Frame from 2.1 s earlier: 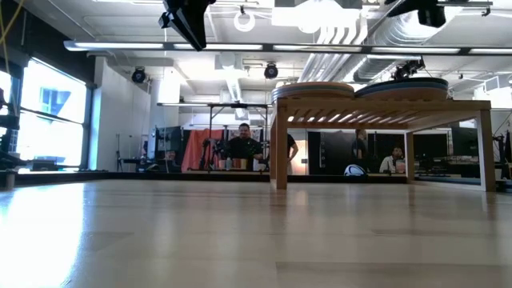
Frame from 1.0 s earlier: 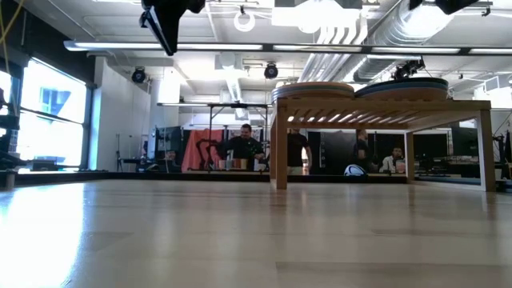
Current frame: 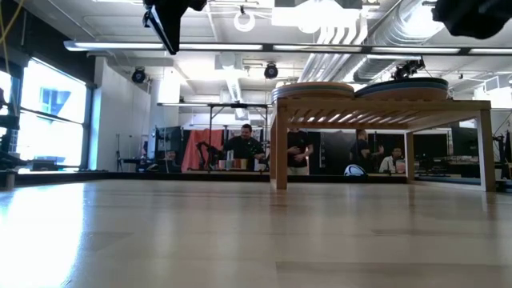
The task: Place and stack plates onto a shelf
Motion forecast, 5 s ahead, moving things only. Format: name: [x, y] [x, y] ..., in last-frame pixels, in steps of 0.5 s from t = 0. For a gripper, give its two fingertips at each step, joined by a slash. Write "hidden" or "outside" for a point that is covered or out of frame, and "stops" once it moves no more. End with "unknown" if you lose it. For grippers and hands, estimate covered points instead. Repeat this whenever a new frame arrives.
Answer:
red plate: hidden hidden hidden hidden [509, 64] [460, 50] [395, 25] [386, 18] [398, 42] [403, 63] [399, 70]
robot's left gripper: [175, 55]/[177, 53] [175, 55]/[177, 53] [175, 55]/[177, 53] [176, 55]/[179, 52] [182, 54]/[185, 51] [184, 54]/[187, 51] [184, 54]/[187, 51] [186, 53]/[188, 51] [194, 52]/[197, 49] stops
robot's right gripper: outside outside outside outside outside [437, 10]/[437, 10] outside outside [391, 35]/[391, 35] [399, 65]/[399, 65] [400, 67]/[400, 67]

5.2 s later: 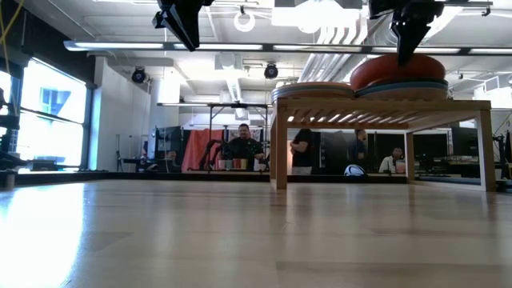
robot's left gripper: [194, 52]/[197, 49] [194, 52]/[197, 49] [194, 52]/[197, 49] [194, 52]/[197, 49] [194, 52]/[197, 49] [183, 57]/[185, 54] [144, 78]/[147, 76] [156, 80]/[157, 75] [152, 107]/[153, 101] [139, 141]/[139, 137] [133, 150]/[134, 146]
robot's right gripper: [400, 67]/[400, 67] [400, 67]/[400, 67] [403, 71]/[401, 71] [399, 55]/[397, 56] [389, 43]/[390, 45] [393, 30]/[394, 35] [403, 45]/[404, 50] [412, 55]/[412, 61] [423, 37]/[422, 45] [430, 18]/[428, 27] [433, 39]/[431, 46]

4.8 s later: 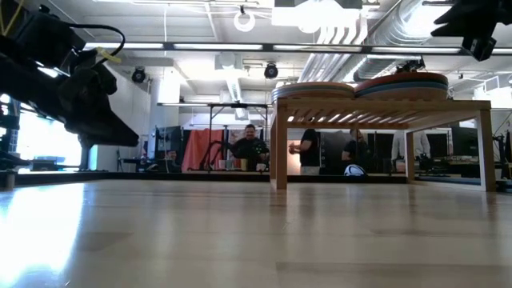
robot's left gripper: [138, 142]/[139, 139] [134, 150]/[134, 147] [134, 150]/[133, 147] [135, 149]/[133, 148] [135, 149]/[133, 148] [135, 149]/[133, 148] [135, 149]/[133, 148] [138, 138]/[136, 137] [141, 120]/[139, 118] [139, 89]/[136, 85] [136, 68]/[133, 63]
robot's right gripper: [433, 23]/[431, 31] [419, 70]/[419, 76] [392, 64]/[390, 71] [391, 69]/[388, 76] [393, 74]/[390, 80] [393, 69]/[389, 75] [393, 69]/[390, 75] [404, 49]/[399, 56] [424, 27]/[416, 35] stops

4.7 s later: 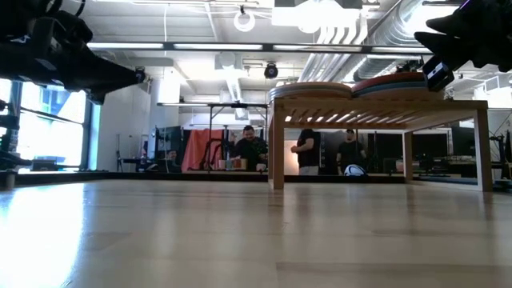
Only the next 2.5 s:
robot's left gripper: [138, 81]/[135, 76] [136, 69]/[133, 64] stops

